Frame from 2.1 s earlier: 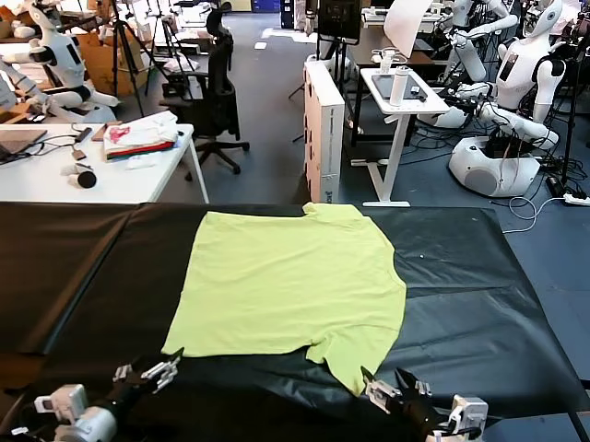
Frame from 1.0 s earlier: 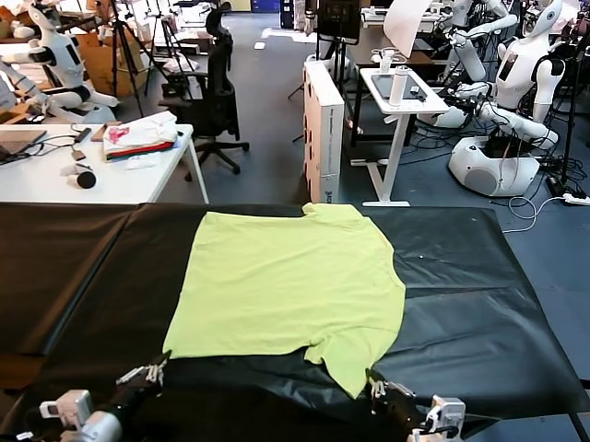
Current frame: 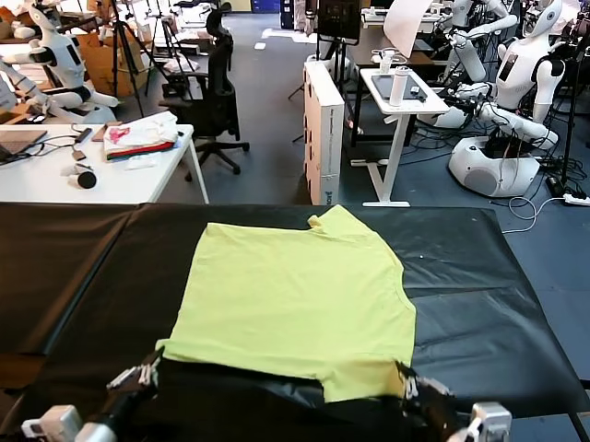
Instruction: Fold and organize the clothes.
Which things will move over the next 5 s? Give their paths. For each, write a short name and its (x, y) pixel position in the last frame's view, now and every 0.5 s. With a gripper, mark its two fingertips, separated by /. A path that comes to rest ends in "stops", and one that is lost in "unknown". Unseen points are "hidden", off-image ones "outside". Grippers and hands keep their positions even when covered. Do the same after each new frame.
lime green T-shirt: (299, 301) (298, 283) (297, 273) (296, 271) (296, 271) (296, 271) (296, 271) (296, 276) (295, 290) (292, 299) (292, 299)
robot's left gripper: (167, 336)/(170, 335) (178, 292)/(182, 291) (183, 277)/(187, 277) (184, 273)/(187, 273) (161, 282)/(193, 278) (166, 309)/(200, 305) (178, 313)/(193, 311) (177, 317)/(180, 316) (170, 338)/(173, 338) (142, 340)/(174, 339) (147, 293)/(182, 287)
robot's right gripper: (392, 331)/(389, 331) (390, 284)/(387, 284) (382, 266)/(379, 266) (381, 266)/(378, 266) (408, 273)/(375, 277) (418, 302)/(384, 312) (404, 313)/(393, 316) (416, 322)/(413, 323) (420, 341)/(416, 341) (431, 322)/(395, 330) (424, 265)/(390, 268)

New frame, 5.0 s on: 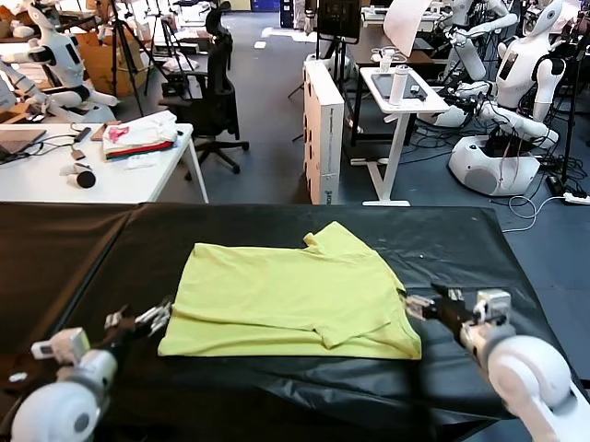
robot's left gripper: (147, 293)/(182, 287) (172, 260)/(200, 254) (181, 241)/(208, 236) (183, 245)/(210, 241) (187, 246)/(211, 242) (196, 244)/(201, 243) (195, 245)/(201, 244) (193, 240)/(220, 235) (203, 239)/(214, 237) (207, 237)/(209, 236) (201, 240)/(203, 240)
robot's right gripper: (424, 265)/(390, 268) (395, 234)/(365, 237) (384, 231)/(355, 235) (376, 231)/(348, 236) (367, 237)/(355, 239) (366, 231)/(363, 231) (366, 233)/(364, 233) (364, 234)/(362, 235) (364, 233)/(361, 233) (367, 229)/(365, 230) (377, 237)/(375, 237)

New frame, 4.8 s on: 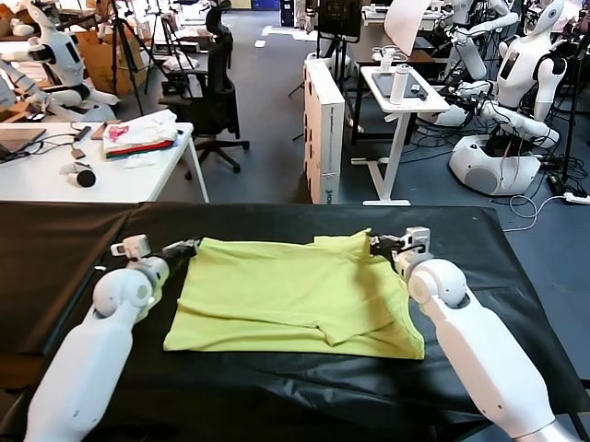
lime green T-shirt: (297, 296) (297, 304) (297, 312) (296, 317) stops
robot's left gripper: (203, 236)/(205, 236) (198, 249)/(201, 249) (197, 269)/(200, 269) (182, 297)/(185, 296) (177, 316)/(181, 315) (147, 311)/(180, 304) (169, 287)/(198, 280) (176, 287)/(204, 280) (192, 284)/(196, 283) (185, 282)/(187, 281) (160, 288)/(189, 281)
robot's right gripper: (372, 231)/(369, 231) (387, 247)/(384, 248) (394, 279)/(391, 280) (393, 302)/(390, 303) (388, 307)/(382, 309) (412, 273)/(379, 278) (413, 268)/(381, 269) (405, 275)/(380, 275) (393, 276)/(390, 275) (392, 275)/(389, 275) (416, 254)/(384, 255)

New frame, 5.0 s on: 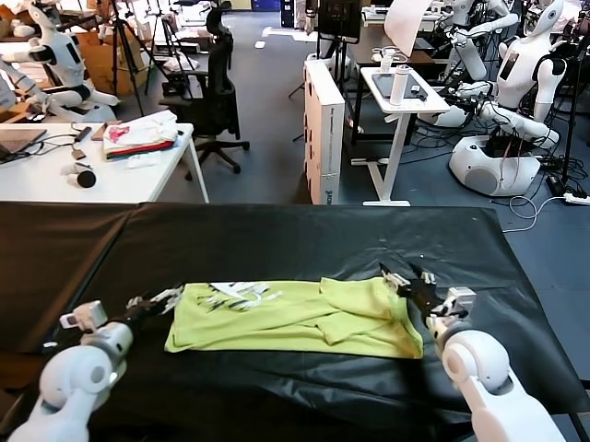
lime green T-shirt: (294, 317) (294, 317) (294, 317) (294, 317) (294, 317) (273, 317) (223, 318) (258, 318) (273, 318) (276, 318) (278, 319)
robot's left gripper: (160, 288)/(189, 281) (167, 311)/(191, 304) (173, 319)/(196, 312) (189, 322)/(211, 315) (194, 321)/(211, 315) (183, 316)/(186, 316) (121, 297)/(126, 297) (226, 310)/(229, 310) (290, 310)/(293, 309) (309, 307)/(312, 306) (318, 313)/(321, 313)
robot's right gripper: (416, 254)/(384, 255) (466, 266)/(427, 271) (487, 281)/(446, 285) (481, 282)/(440, 286) (476, 282)/(435, 287) (472, 283)/(432, 286) (464, 280)/(425, 283) (484, 289)/(442, 290) (489, 299)/(446, 298) (483, 301)/(441, 300) (484, 302)/(442, 301)

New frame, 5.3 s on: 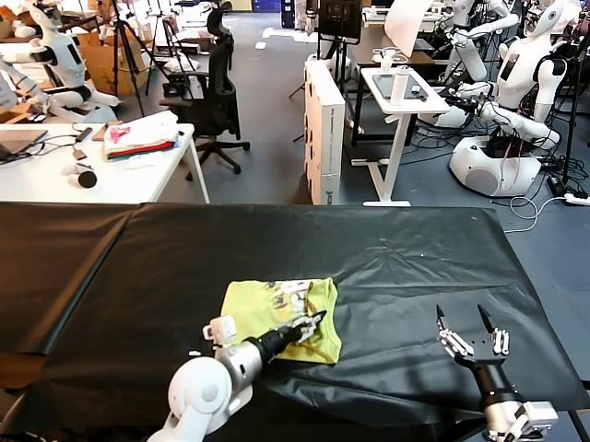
robot's left gripper: (314, 316)/(329, 312) (305, 309)/(328, 300) (236, 293)/(263, 285) (229, 297)/(256, 288) (222, 299)/(250, 290) (221, 302)/(249, 293) (223, 303)/(251, 294) (223, 305)/(251, 297) (217, 299)/(245, 293) (216, 307)/(243, 300) (219, 306)/(245, 297)
robot's right gripper: (479, 302)/(437, 302) (420, 302)/(384, 313) (348, 307)/(316, 328) (363, 299)/(331, 319) (353, 284)/(321, 305) (330, 283)/(302, 308) (345, 280)/(318, 303) (376, 271)/(343, 287) (385, 283)/(351, 297) (452, 294)/(412, 299) (459, 291)/(418, 295)

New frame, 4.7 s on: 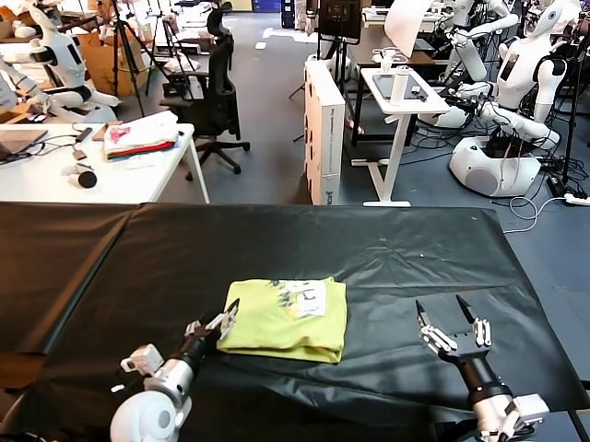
lime green T-shirt: (284, 320) (284, 320) (281, 320) (220, 308) (127, 288) (195, 295) (229, 304) (236, 306) (237, 306) (257, 305) (280, 303)
robot's left gripper: (216, 306)/(242, 298) (226, 306)/(247, 298) (234, 302)/(237, 301) (181, 288)/(185, 287) (97, 252)/(102, 251) (231, 273)/(235, 272) (254, 281)/(282, 275) (204, 265)/(236, 260) (182, 259)/(217, 255) (169, 261)/(204, 257) (164, 263)/(198, 259)
robot's right gripper: (458, 293)/(417, 297) (457, 290)/(416, 294) (456, 291)/(415, 295) (450, 293)/(410, 296) (441, 297)/(402, 300) (434, 307)/(395, 311) (380, 311)/(346, 315) (316, 305)/(287, 305) (294, 306)/(280, 305) (319, 302)/(317, 302) (368, 291)/(360, 292)

